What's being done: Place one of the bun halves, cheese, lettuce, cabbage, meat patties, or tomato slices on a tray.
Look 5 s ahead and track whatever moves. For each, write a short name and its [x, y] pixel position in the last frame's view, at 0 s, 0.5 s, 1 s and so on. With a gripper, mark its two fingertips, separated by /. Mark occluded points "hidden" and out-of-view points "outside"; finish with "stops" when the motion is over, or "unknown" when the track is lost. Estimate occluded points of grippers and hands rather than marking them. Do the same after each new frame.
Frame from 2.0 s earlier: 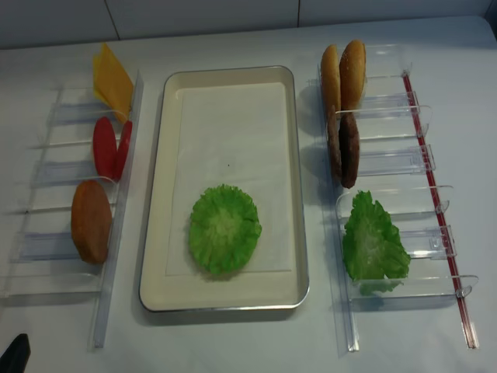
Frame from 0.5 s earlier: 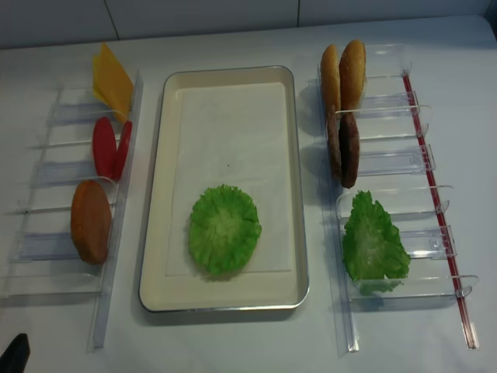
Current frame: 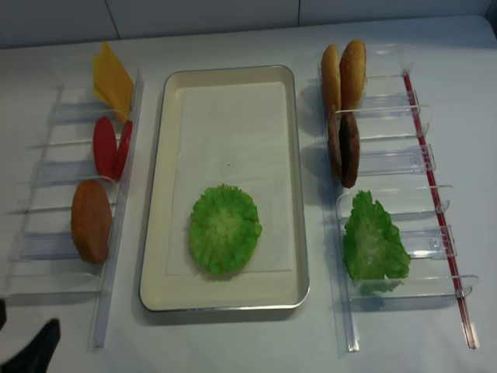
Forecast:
red tomato slice: [123, 151] [123, 151] [123, 151] [123, 151] [123, 151] [123, 151] [122, 151] [120, 151] [118, 151] [117, 149] [121, 138]
black robot gripper: [56, 321]/[2, 301] [76, 226]/[27, 198] [98, 193]/[55, 173] [120, 161]/[82, 149] [131, 147]/[98, 139] [136, 142]/[108, 138] [136, 140]/[114, 138] [130, 141]/[115, 139] [124, 141]/[116, 140] [121, 140]/[114, 139] [125, 128]/[117, 127]

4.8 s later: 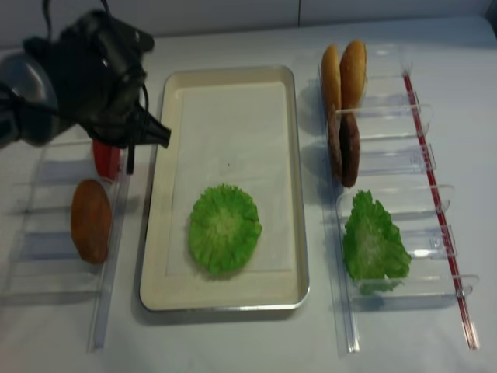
red tomato slice: [116, 148] [127, 127] [171, 147] [206, 170] [209, 177] [213, 184] [218, 196] [222, 210] stops
black robot gripper: [120, 139]/[113, 138] [130, 115]/[122, 115] [174, 130]/[166, 132] [203, 148]/[197, 152] [203, 156]/[198, 161] [203, 165]/[199, 170] [206, 177]/[202, 183] [212, 191]/[208, 197] [213, 191]/[209, 197] [216, 191]/[212, 197] [217, 193]/[212, 200]

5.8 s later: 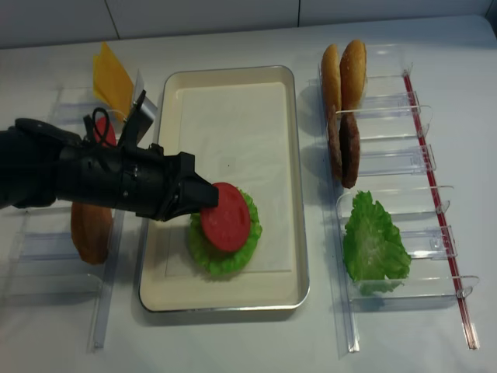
black robot gripper: [217, 197]/[213, 204] [217, 185]/[206, 191] [216, 173]/[198, 177] [202, 152]/[179, 156] [136, 97]/[113, 105] [96, 146]/[68, 149] [63, 227]/[30, 221] [39, 305]/[0, 291] [42, 342]/[0, 326] [38, 343]/[0, 328] [37, 345]/[0, 329]

